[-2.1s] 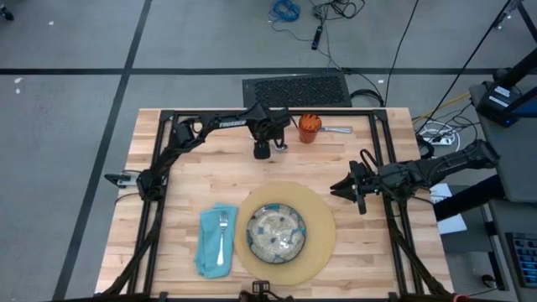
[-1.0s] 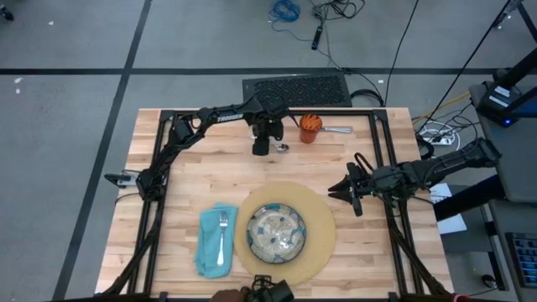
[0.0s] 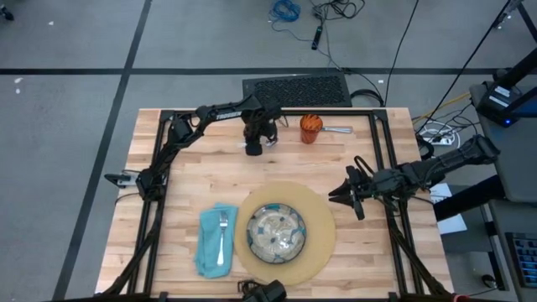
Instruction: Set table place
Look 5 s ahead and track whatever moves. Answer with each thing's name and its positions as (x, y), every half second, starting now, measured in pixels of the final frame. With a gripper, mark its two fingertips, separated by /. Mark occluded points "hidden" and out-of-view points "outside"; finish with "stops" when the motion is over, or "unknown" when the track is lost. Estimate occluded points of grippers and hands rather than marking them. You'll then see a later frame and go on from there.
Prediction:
robot's left gripper: (252, 144)/(252, 144) (254, 149)/(254, 149) (258, 144)/(258, 148) (264, 143)/(265, 148) (263, 141)/(264, 144) (265, 138)/(266, 140) (246, 118)/(247, 120) (220, 117)/(221, 120) (200, 108)/(202, 111) (187, 112)/(189, 115) (185, 123)/(186, 126)
robot's right gripper: (329, 199)/(329, 195) (330, 201)/(329, 197) (330, 202)/(329, 198) (330, 202)/(329, 198) (331, 204)/(330, 200) (333, 209)/(332, 205) (321, 196)/(320, 191) (290, 172)/(290, 168) (276, 151)/(277, 148) (268, 141)/(269, 137) (269, 139)/(270, 136)

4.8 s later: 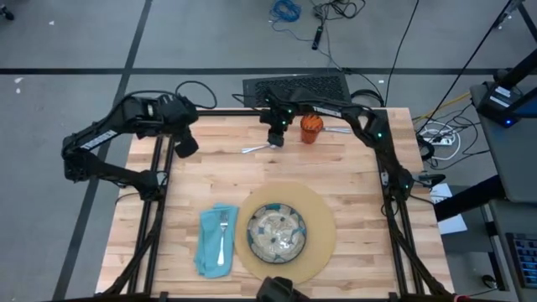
metal spoon: (263, 146) (263, 146) (263, 146) (264, 144) (266, 142) (266, 142) (266, 143) (268, 142) (269, 149) (271, 155) (272, 153)
robot's right gripper: (268, 141)/(269, 138) (270, 138)/(271, 135) (273, 141)/(274, 138) (280, 143)/(281, 141) (282, 143)/(283, 141) (281, 147)/(282, 145) (283, 148)/(284, 146) (281, 151)/(282, 150) (282, 151)/(282, 151) (281, 142)/(281, 142) (286, 140)/(286, 140)

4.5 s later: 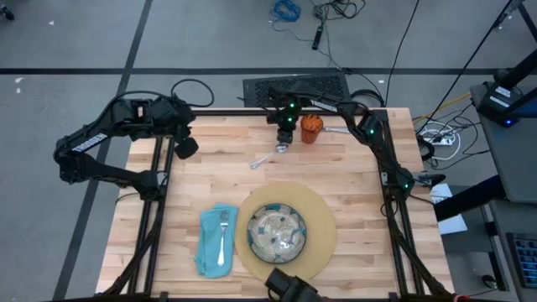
robot's left gripper: (189, 124)/(190, 127) (189, 124)/(190, 127) (195, 133)/(196, 136) (218, 127)/(220, 130) (249, 132)/(250, 134) (268, 138)/(273, 146) (270, 142)/(275, 149) (271, 142)/(276, 150) (271, 145)/(275, 151) (268, 150)/(272, 156) (268, 149)/(272, 155)
robot's right gripper: (281, 142)/(281, 142) (286, 140)/(286, 140) (286, 141)/(286, 139) (286, 133)/(287, 129) (302, 154)/(301, 148) (328, 184)/(327, 178) (336, 198)/(334, 192) (334, 202)/(332, 196) (332, 205)/(330, 199) stops

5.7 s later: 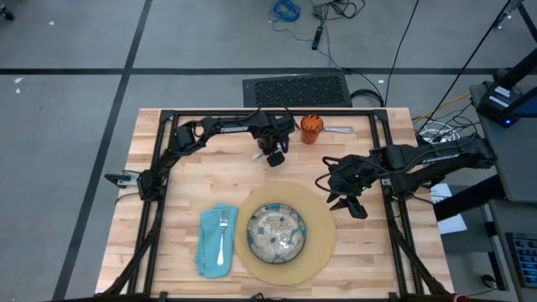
metal spoon: (272, 148) (271, 150) (286, 165) (311, 189) (336, 213) (333, 214) (331, 220) (329, 231) (333, 236) stops
robot's left gripper: (269, 151)/(269, 151) (265, 149)/(265, 149) (282, 166)/(282, 166) (316, 199)/(316, 199) (338, 218)/(338, 218) (335, 216)/(335, 216) (332, 226)/(332, 226) (332, 229)/(333, 230) (331, 230)/(333, 231) (332, 225)/(334, 227) (288, 166)/(290, 169)
robot's right gripper: (331, 209)/(328, 203) (330, 209)/(328, 203) (345, 228)/(342, 221) (357, 242)/(354, 235) (375, 256)/(371, 248) (378, 257)/(373, 249) (376, 257)/(371, 249) (376, 257)/(371, 249) (376, 261)/(371, 254) (364, 252)/(361, 244) (347, 226)/(348, 220)

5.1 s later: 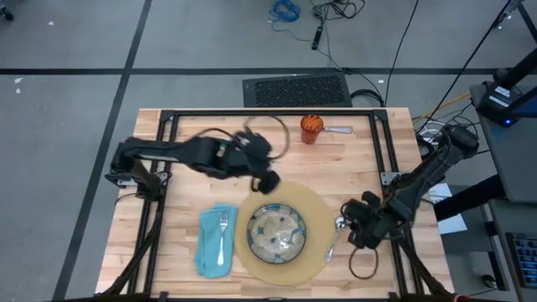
metal spoon: (336, 236) (336, 236) (336, 236) (332, 233) (328, 230) (326, 228) stops
robot's left gripper: (273, 157)/(275, 160) (233, 149)/(234, 152) (222, 140)/(223, 144) (192, 124)/(194, 128) (193, 134)/(194, 138) (194, 135)/(196, 139) (193, 136)/(195, 140) stops
robot's right gripper: (348, 224)/(350, 218) (336, 237)/(339, 233) (338, 230)/(343, 229) (327, 237)/(332, 236) (324, 231)/(329, 230) (327, 230)/(332, 230) (325, 224)/(330, 224) (326, 227)/(331, 227) (326, 221)/(332, 221) (323, 218)/(329, 218) (322, 218)/(322, 218)

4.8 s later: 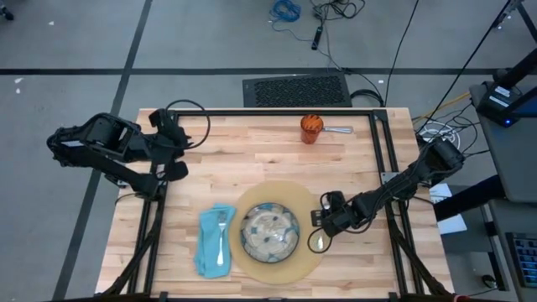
metal spoon: (320, 225) (328, 226) (337, 227) (353, 228) (362, 233) (360, 233) (353, 232) stops
robot's left gripper: (192, 139)/(193, 143) (192, 140)/(193, 144) (192, 140)/(193, 144) (193, 145)/(194, 149) (195, 149)/(196, 152) (197, 149)/(198, 152) (197, 149)/(198, 152) (197, 149)/(199, 152) stops
robot's right gripper: (322, 218)/(325, 218) (323, 218)/(323, 218) (336, 213)/(336, 213) (359, 216)/(359, 216) (365, 227)/(365, 227) (362, 228)/(366, 226) (345, 222)/(350, 221) (345, 213)/(350, 212) (340, 209)/(345, 207) (330, 214)/(335, 211) (335, 217)/(340, 215)

